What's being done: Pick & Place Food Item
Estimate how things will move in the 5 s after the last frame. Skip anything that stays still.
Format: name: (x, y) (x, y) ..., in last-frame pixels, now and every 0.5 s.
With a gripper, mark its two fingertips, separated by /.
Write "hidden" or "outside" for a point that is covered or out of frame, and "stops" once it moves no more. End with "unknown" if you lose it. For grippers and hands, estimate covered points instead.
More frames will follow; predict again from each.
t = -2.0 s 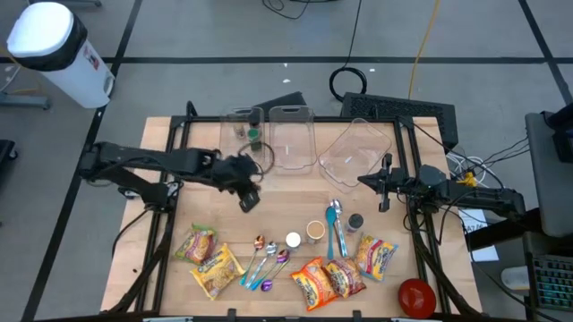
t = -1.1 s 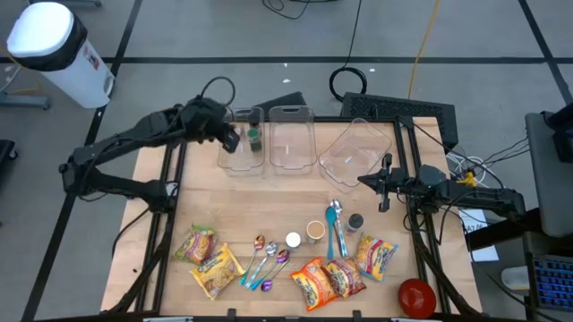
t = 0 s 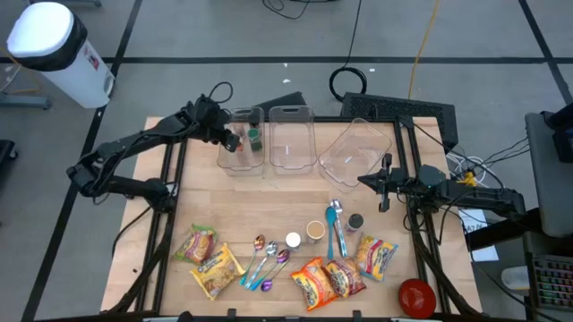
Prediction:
robot's left gripper: (236, 138)/(237, 139) (236, 138)/(237, 138) (234, 136)/(235, 136) (236, 141)/(236, 141) (239, 137)/(241, 138) (236, 135)/(243, 139) (236, 122)/(243, 126) (238, 121)/(243, 129) (231, 149)/(233, 161) (232, 147)/(233, 158) (236, 140)/(239, 150)
robot's right gripper: (357, 181)/(357, 181) (357, 181)/(357, 181) (357, 181)/(357, 181) (357, 181)/(357, 181) (357, 181)/(357, 181) (357, 181)/(357, 181) (357, 181)/(357, 181) (357, 181)/(357, 181) (357, 181)/(357, 181) (358, 181)/(358, 181) (366, 173)/(366, 173)

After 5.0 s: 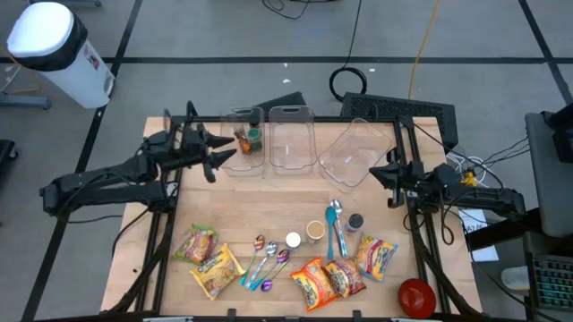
black-lidded spice jar: (354, 224) (354, 224) (354, 224) (354, 224) (354, 224) (353, 223) (352, 221) (351, 219) (333, 201) (311, 179) (304, 176)
robot's left gripper: (236, 140)/(239, 150) (255, 140)/(257, 149) (258, 140)/(260, 149) (258, 140)/(260, 149) (258, 141)/(261, 149) (258, 141)/(261, 149) (258, 141)/(261, 149) (258, 141)/(261, 149) (263, 140)/(267, 156) (286, 144)/(289, 165) (306, 159)/(307, 180)
robot's right gripper: (366, 173)/(366, 173) (366, 174)/(366, 174) (376, 206)/(366, 190) (369, 211)/(364, 197) (365, 226)/(363, 213) (356, 232)/(354, 217) (350, 234)/(348, 222) (347, 233)/(344, 223) (325, 200)/(325, 189) (303, 181)/(304, 171) (299, 186)/(300, 176)

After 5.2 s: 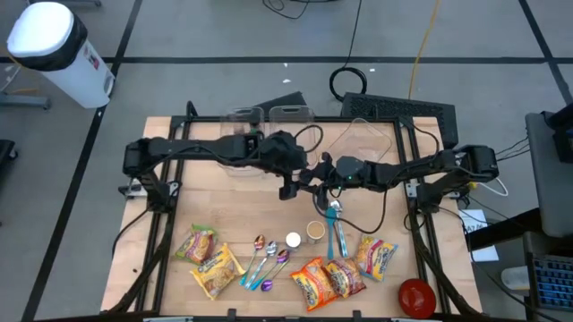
black-lidded spice jar: (303, 177) (304, 177) hidden hidden (237, 146) stops
robot's left gripper: (308, 165)/(309, 186) (308, 166)/(309, 185) (305, 162)/(307, 175) (262, 129)/(269, 141) (233, 137)/(241, 144) (227, 137)/(236, 142) (230, 138)/(239, 143) (227, 137)/(241, 144) (226, 133)/(242, 141) (227, 130)/(243, 137) (234, 131)/(249, 138)
robot's right gripper: (299, 186)/(300, 176) (299, 186)/(300, 177) (299, 186)/(301, 174) (322, 187)/(324, 171) (325, 190)/(327, 175) (325, 190)/(327, 175) (325, 190)/(327, 175) (325, 190)/(327, 175) (328, 208)/(327, 191) (336, 232)/(331, 215) (331, 240)/(326, 222)

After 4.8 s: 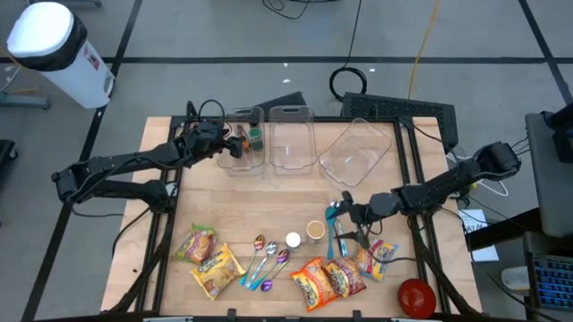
tan-lidded jar: (315, 232) (314, 233) (313, 234) (309, 235) (308, 232) (308, 230) (309, 224) (308, 215) (307, 205) (305, 196) (306, 195)
robot's left gripper: (231, 130)/(246, 137) (239, 133)/(252, 141) (247, 136)/(259, 145) (251, 139)/(262, 149) (252, 140)/(263, 152) (252, 140)/(263, 151) (252, 140)/(263, 151) (258, 143)/(267, 157) (297, 169)/(298, 191) (309, 179)/(310, 202) (309, 176)/(310, 199)
robot's right gripper: (332, 238)/(327, 220) (327, 244)/(322, 226) (317, 249)/(311, 231) (309, 244)/(304, 226) (308, 241)/(304, 224) (305, 242)/(302, 225) (305, 241)/(302, 226) (304, 217)/(306, 201) (303, 207)/(304, 192) stops

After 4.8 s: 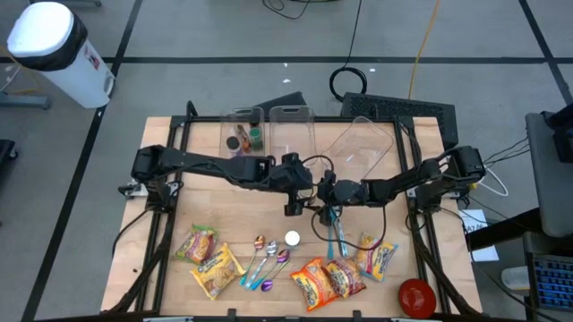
tan-lidded jar: (305, 195) (306, 196) (297, 191) (271, 176) (246, 162) (230, 154) (230, 155) (236, 155) (246, 154) (253, 153) (254, 155)
robot's left gripper: (308, 172)/(310, 195) (309, 181)/(310, 203) (309, 187)/(309, 203) (298, 166)/(300, 183) (243, 139)/(253, 153) (228, 147)/(239, 155) (226, 153)/(237, 161) (237, 146)/(248, 154) (248, 148)/(259, 156) (250, 147)/(264, 159) (252, 146)/(263, 157)

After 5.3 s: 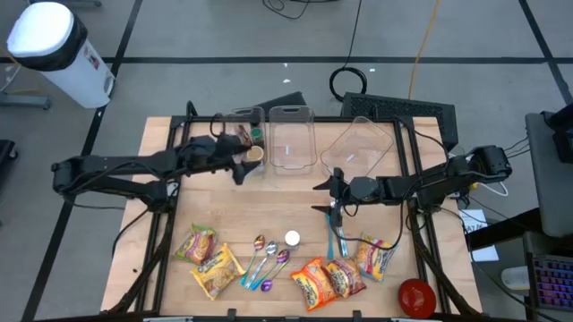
white-lidded bottle: (292, 240) (292, 240) (292, 240) (292, 239) (293, 236) (295, 218) (295, 207) (294, 209) (294, 209) (282, 198) (254, 170)
robot's left gripper: (252, 148)/(261, 162) (253, 152)/(261, 167) (254, 155)/(262, 170) (255, 156)/(262, 172) (255, 157)/(262, 171) (258, 165)/(263, 180) (283, 187)/(284, 208) (294, 193)/(295, 215) (296, 199)/(296, 213) (294, 195)/(294, 209) (256, 160)/(259, 174)
robot's right gripper: (311, 206)/(312, 190) (309, 233)/(307, 215) (301, 249)/(298, 229) (291, 250)/(290, 231) (290, 245)/(290, 234) (290, 229)/(290, 218) (292, 218)/(293, 208) (293, 222)/(294, 211) (293, 221)/(293, 211) (293, 226)/(294, 211) (297, 230)/(298, 211)

